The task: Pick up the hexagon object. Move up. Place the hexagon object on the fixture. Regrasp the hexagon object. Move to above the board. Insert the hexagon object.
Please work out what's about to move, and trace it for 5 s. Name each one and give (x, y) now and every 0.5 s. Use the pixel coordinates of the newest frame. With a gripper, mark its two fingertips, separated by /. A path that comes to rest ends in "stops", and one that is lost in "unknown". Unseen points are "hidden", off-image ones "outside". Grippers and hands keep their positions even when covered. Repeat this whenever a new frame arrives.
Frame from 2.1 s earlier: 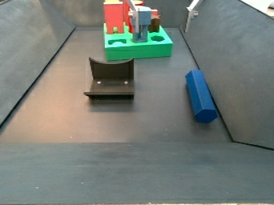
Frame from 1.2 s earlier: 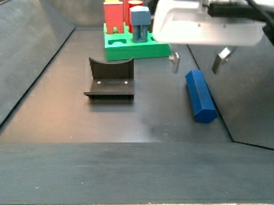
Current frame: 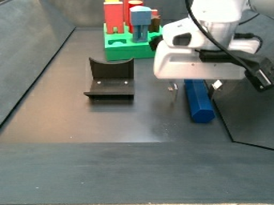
blue hexagonal prism: (199, 96) (201, 96) (203, 97) (206, 88) (208, 79) (212, 68) (218, 53) (226, 33) (212, 30) (192, 31) (174, 29)
gripper: (175, 99)/(206, 99) (189, 98)/(203, 98) (191, 98)/(205, 98) (193, 93)/(207, 92) (195, 82)/(210, 82) (197, 71)/(212, 71) (202, 57)/(218, 57) (209, 37)/(227, 37) (197, 36)/(213, 35) (178, 36)/(194, 36) (161, 37)/(176, 36)

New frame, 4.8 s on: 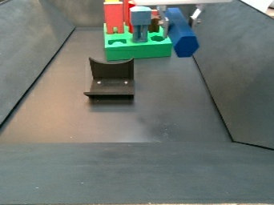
blue hexagonal prism: (181, 32) (163, 26) (148, 22) (135, 21) (122, 21) (115, 29) (112, 41) (112, 50) (111, 59) (111, 62) (111, 62)
gripper: (169, 36)/(184, 36) (151, 32)/(167, 32) (138, 23)/(154, 23) (126, 19)/(143, 19) (112, 18)/(129, 18) (102, 18)/(118, 19) (104, 45)/(119, 44) (104, 65)/(117, 65) (104, 65)/(117, 65) (93, 54)/(124, 54) (88, 30)/(123, 29)

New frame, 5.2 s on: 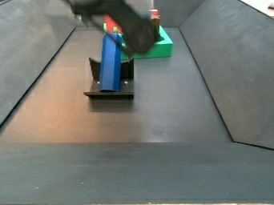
blue hexagonal prism: (111, 62) (111, 62) (111, 62) (111, 62) (111, 62) (111, 62) (111, 62) (111, 62) (111, 62) (110, 56) (105, 30)
gripper: (87, 22)/(123, 22) outside outside outside outside outside outside (93, 19)/(127, 16) (95, 44)/(127, 42) (104, 50)/(118, 49) (100, 21)/(116, 23)

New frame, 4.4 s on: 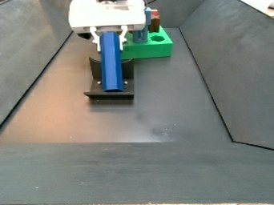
blue hexagonal prism: (111, 62) (106, 35) (101, 9) (96, 1) (99, 1) (101, 1) hidden hidden hidden hidden (163, 4)
gripper: (105, 53)/(118, 52) (101, 28)/(116, 29) outside outside outside outside outside outside outside outside outside

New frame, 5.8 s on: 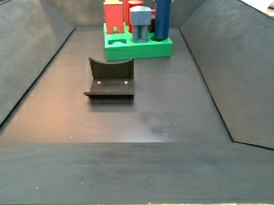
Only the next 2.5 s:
blue hexagonal prism: (163, 15) (160, 16) (156, 16) (154, 17) (152, 21) (150, 27)
green board with pegs: (137, 41) (137, 41) (136, 40) (134, 40) (132, 40) (131, 41)
gripper: (157, 0)/(168, 1) (153, 1)/(164, 2) (150, 8)/(160, 8) (149, 8)/(159, 9) (149, 8)/(158, 9) (147, 20)/(156, 23)

